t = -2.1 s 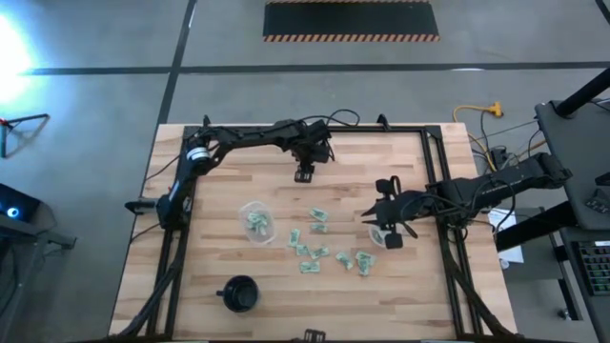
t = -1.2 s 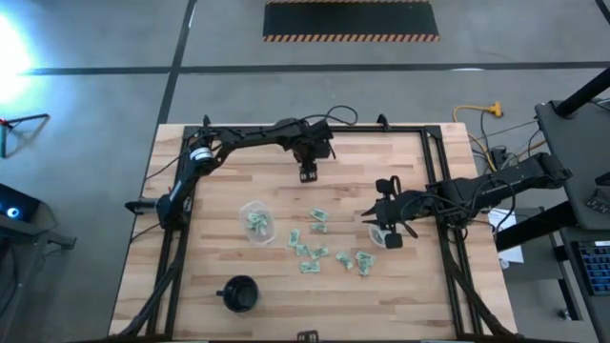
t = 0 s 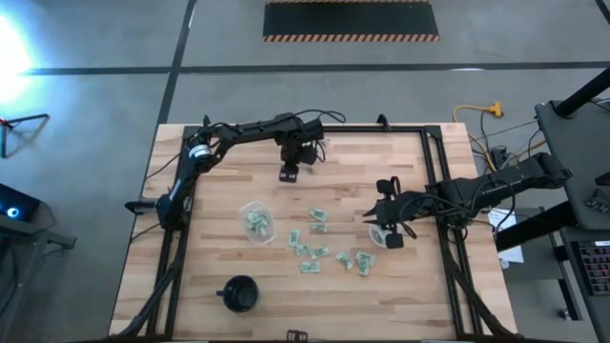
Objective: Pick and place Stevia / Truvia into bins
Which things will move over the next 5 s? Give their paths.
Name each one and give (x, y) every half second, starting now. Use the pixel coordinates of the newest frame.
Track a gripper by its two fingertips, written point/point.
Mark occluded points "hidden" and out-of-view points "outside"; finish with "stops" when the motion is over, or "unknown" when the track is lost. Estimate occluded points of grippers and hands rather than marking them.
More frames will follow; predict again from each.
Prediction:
robot's left gripper: (293, 165)/(292, 173) (298, 162)/(298, 170) (279, 160)/(279, 169) (257, 162)/(258, 173) stops
robot's right gripper: (364, 221)/(363, 217) (361, 218)/(360, 214) (344, 199)/(344, 196) (327, 197)/(327, 189) (316, 177)/(319, 169) (313, 172)/(315, 164) (313, 173)/(315, 165) (313, 172)/(315, 167) (316, 170)/(316, 170) (339, 184)/(339, 184) (373, 223)/(373, 223)

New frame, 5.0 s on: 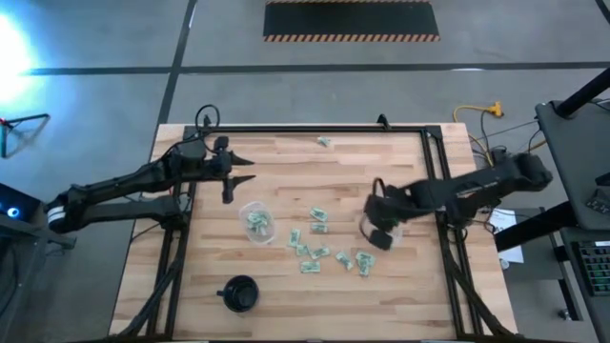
robot's right gripper: (373, 223)/(373, 223) (386, 234)/(386, 234) (384, 237)/(387, 231) (362, 212)/(364, 205) (361, 176)/(365, 171) (334, 154)/(338, 148) (320, 146)/(326, 138) (319, 146)/(325, 138) (324, 145)/(329, 138) stops

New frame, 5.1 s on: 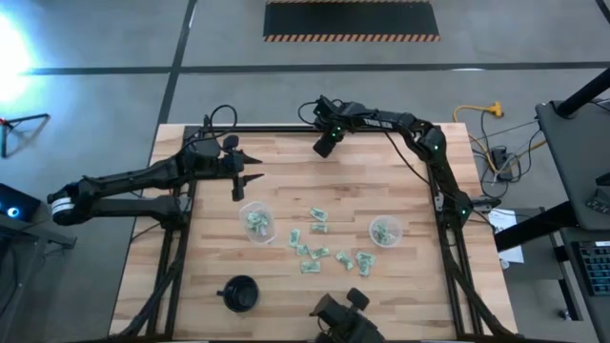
robot's left gripper: (262, 162)/(263, 173) (262, 162)/(263, 173) (262, 162)/(263, 173) (262, 162)/(263, 173) (261, 164)/(262, 174) (261, 164)/(263, 174) (267, 163)/(268, 173) (275, 174)/(274, 184) (285, 211)/(282, 222) (300, 231)/(297, 242) (297, 231)/(294, 241)
robot's right gripper: (327, 144)/(329, 142) (329, 144)/(329, 144) (331, 147)/(331, 147) (342, 162)/(342, 162) (360, 190)/(360, 190) (377, 221)/(377, 221) (385, 230)/(386, 229) (384, 232)/(386, 226) (377, 214)/(380, 206) (365, 213)/(366, 206) (367, 208)/(367, 202)

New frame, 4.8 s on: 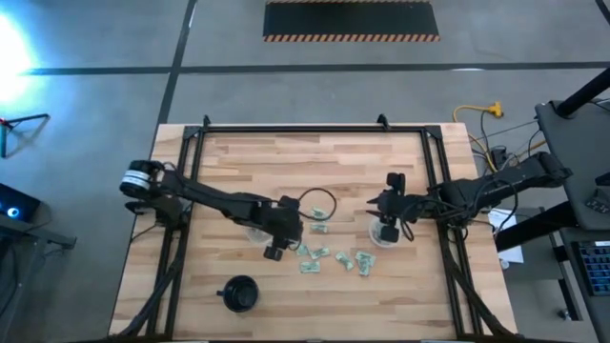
robot's left gripper: (299, 231)/(295, 241) (298, 223)/(299, 233) (297, 225)/(301, 233) (296, 227)/(299, 232) (294, 230)/(297, 235) (323, 235)/(324, 242) (311, 217)/(313, 228) (318, 217)/(318, 230) stops

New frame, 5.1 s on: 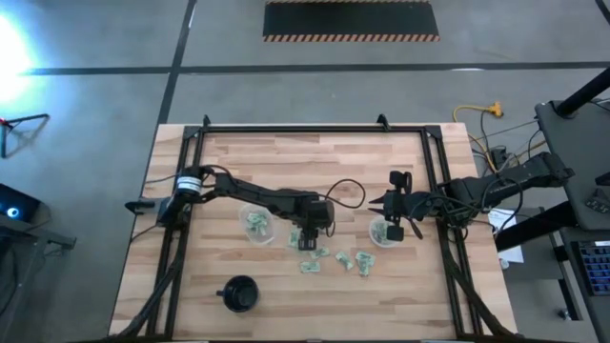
robot's left gripper: (317, 222)/(317, 231) (317, 225)/(317, 226) (308, 222)/(308, 222) (280, 218)/(280, 219) (260, 224)/(260, 224) (256, 221)/(257, 229) (271, 200)/(273, 209) (273, 187)/(275, 196) stops
robot's right gripper: (369, 208)/(369, 204) (369, 208)/(369, 204) (369, 208)/(369, 204) (369, 208)/(369, 204) (368, 208)/(368, 204) (360, 224)/(359, 220) (355, 254)/(353, 250) (360, 265)/(359, 261) (361, 264)/(360, 257) stops

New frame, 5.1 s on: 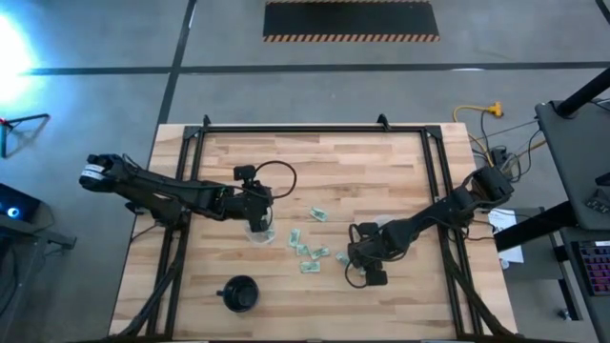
green sweetener packet: (364, 267) (363, 264) hidden hidden hidden hidden hidden (385, 237) stops
robot's left gripper: (271, 188)/(273, 196) (271, 188)/(273, 196) (270, 188)/(272, 197) (270, 188)/(272, 197) (270, 188)/(272, 197) (270, 188)/(272, 197) (290, 214)/(289, 223) (308, 210)/(305, 218) (316, 204)/(313, 211) stops
robot's right gripper: (363, 263)/(362, 256) (364, 260)/(364, 259) (363, 259)/(363, 259) (375, 240)/(375, 240) (386, 224)/(386, 224) (382, 224)/(383, 220) (370, 213)/(371, 205) (358, 203)/(360, 196) (369, 196)/(374, 185) stops

